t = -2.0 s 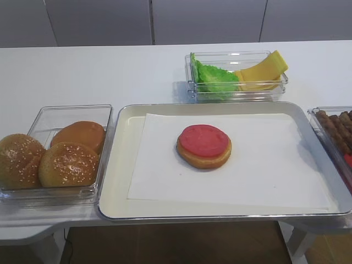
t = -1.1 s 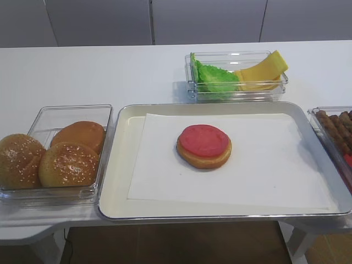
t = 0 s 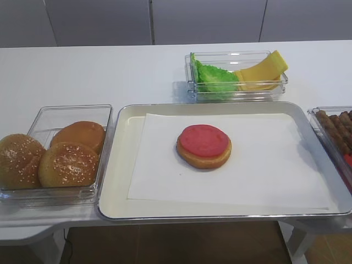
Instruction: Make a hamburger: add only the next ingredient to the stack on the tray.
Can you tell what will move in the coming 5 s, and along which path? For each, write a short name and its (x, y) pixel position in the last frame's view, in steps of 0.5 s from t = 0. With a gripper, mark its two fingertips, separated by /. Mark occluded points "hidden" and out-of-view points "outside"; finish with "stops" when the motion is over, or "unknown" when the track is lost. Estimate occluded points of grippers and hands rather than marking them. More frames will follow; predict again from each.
brown burger patty: (333, 134) (333, 134) (333, 134) (333, 134) (333, 134) (333, 134) (334, 135) (334, 129) (335, 112) (329, 95) (292, 98)
robot's right gripper: outside outside (340, 87)/outside (325, 121)/(351, 116) (316, 123)/(338, 118) (317, 126)/(332, 123) (324, 126)/(333, 124) (324, 125)/(334, 123) (324, 96)/(333, 95) (336, 73)/(346, 72) (280, 81)/(291, 80)

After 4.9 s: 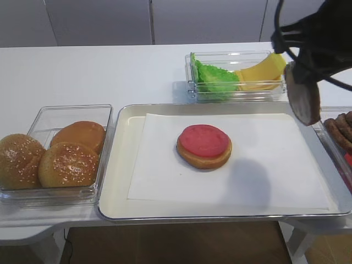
brown burger patty: (303, 94) (257, 114) (232, 116) (225, 119) (224, 124) (221, 125) (204, 140) (203, 142) stops
robot's right gripper: (299, 76)/(310, 75) (236, 105)/(245, 103) (218, 98)/(226, 96) (214, 107)/(222, 104) (212, 110)/(220, 108) (208, 112)/(217, 110) (197, 117)/(217, 112) (198, 117)/(220, 111) (276, 86)/(300, 85) outside outside

